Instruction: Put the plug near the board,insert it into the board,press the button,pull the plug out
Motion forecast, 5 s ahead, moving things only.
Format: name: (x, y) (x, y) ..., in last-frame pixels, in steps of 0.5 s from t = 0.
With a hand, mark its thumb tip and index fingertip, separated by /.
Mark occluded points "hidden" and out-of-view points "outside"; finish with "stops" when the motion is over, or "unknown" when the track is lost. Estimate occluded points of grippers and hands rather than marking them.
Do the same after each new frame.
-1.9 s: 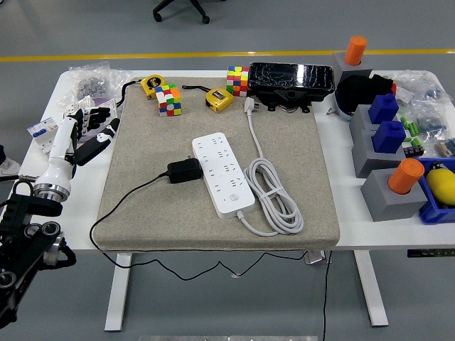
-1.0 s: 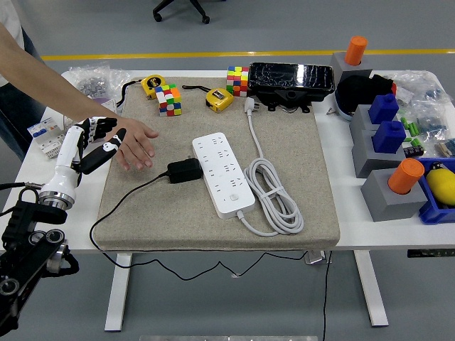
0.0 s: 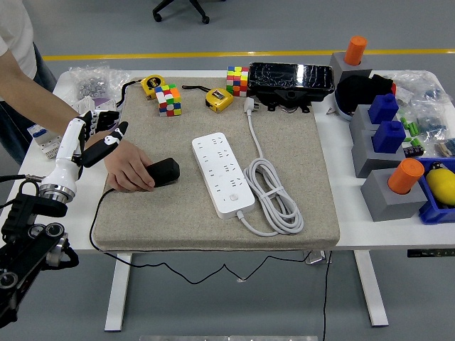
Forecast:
black power adapter plug: (162, 173) (163, 173) (163, 173) (163, 173) (163, 173) (163, 173) (161, 171) (167, 169) (195, 164) (203, 164) (201, 166)
left robot hand: (127, 123)/(119, 114) (118, 111)/(110, 102) (129, 113)/(122, 104) (159, 150)/(147, 130) (175, 179)/(164, 145) (177, 185)/(167, 148) (171, 178)/(166, 159) (178, 177)/(170, 156) (204, 174)/(198, 150) (212, 173)/(206, 149) (211, 175)/(205, 151)
human hand: (151, 164)/(154, 185) (159, 132)/(160, 146) (183, 121)/(195, 141) (88, 63)/(97, 76) (37, 37)/(44, 48) (14, 54)/(19, 64) (18, 59)/(23, 70) outside outside outside outside
right robot hand: outside (431, 340)/(429, 334) (437, 340)/(437, 336) (440, 340)/(440, 336) stops

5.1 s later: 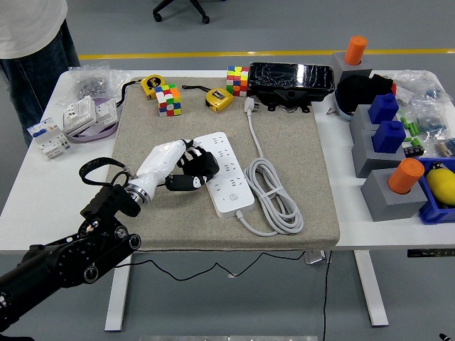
left robot hand: (211, 175)/(205, 151) (209, 175)/(203, 151) (208, 178)/(201, 154) (215, 184)/(206, 143) (213, 178)/(203, 139) (214, 187)/(207, 156) (222, 191)/(213, 161) (228, 192)/(222, 162) (234, 185)/(228, 155) (238, 188)/(235, 153) (229, 217)/(235, 176)
human hand: outside outside (10, 60)/(11, 72) (109, 18)/(114, 32) (216, 117)/(218, 140) (216, 117)/(223, 139) stops

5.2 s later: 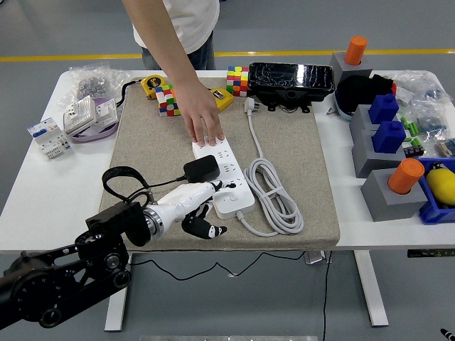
left robot hand: (226, 229)/(235, 185) (230, 239)/(239, 198) (229, 238)/(236, 197) (246, 190)/(246, 163) (228, 150)/(223, 132) (231, 183)/(229, 165) (226, 217)/(227, 186) (225, 227)/(229, 192) (226, 232)/(232, 197) (227, 163)/(223, 139) (215, 166)/(209, 137)

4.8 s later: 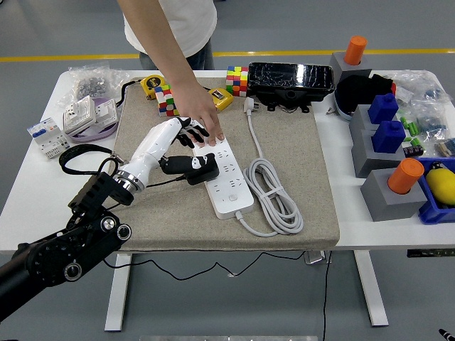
black power adapter plug: (201, 170) (201, 170) (201, 170) (201, 157) (180, 164) (172, 173) stops
left robot hand: (213, 156)/(208, 135) (217, 180)/(210, 141) (210, 180)/(201, 153) (210, 166)/(202, 142) (190, 174)/(181, 150) (182, 184)/(173, 151) (181, 168)/(162, 127) (147, 128)/(131, 107) (136, 117)/(128, 107) stops
human hand: (216, 117)/(223, 139) (217, 117)/(223, 139) (217, 117)/(223, 139) (216, 117)/(223, 139) (191, 75)/(191, 92) (67, 23)/(62, 31) outside outside outside outside outside
right robot hand: (440, 340)/(439, 330) (440, 340)/(439, 331) (441, 340)/(440, 330) (441, 340)/(441, 330) (440, 340)/(439, 330) (440, 340)/(439, 330) (440, 340)/(439, 329) (441, 340)/(440, 327) (442, 338)/(441, 323) (441, 337)/(439, 321) (440, 340)/(438, 325)

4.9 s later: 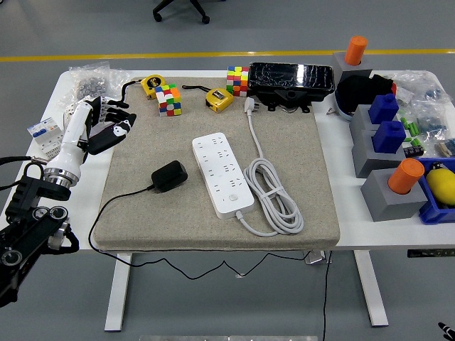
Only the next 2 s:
left robot hand: (135, 115)/(129, 106) (134, 119)/(127, 112) (135, 128)/(129, 118) (134, 132)/(128, 123) (134, 134)/(128, 125)
right robot hand: (440, 340)/(439, 324) (438, 340)/(437, 329) (438, 340)/(437, 335) (439, 340)/(437, 338) (439, 340)/(437, 340)

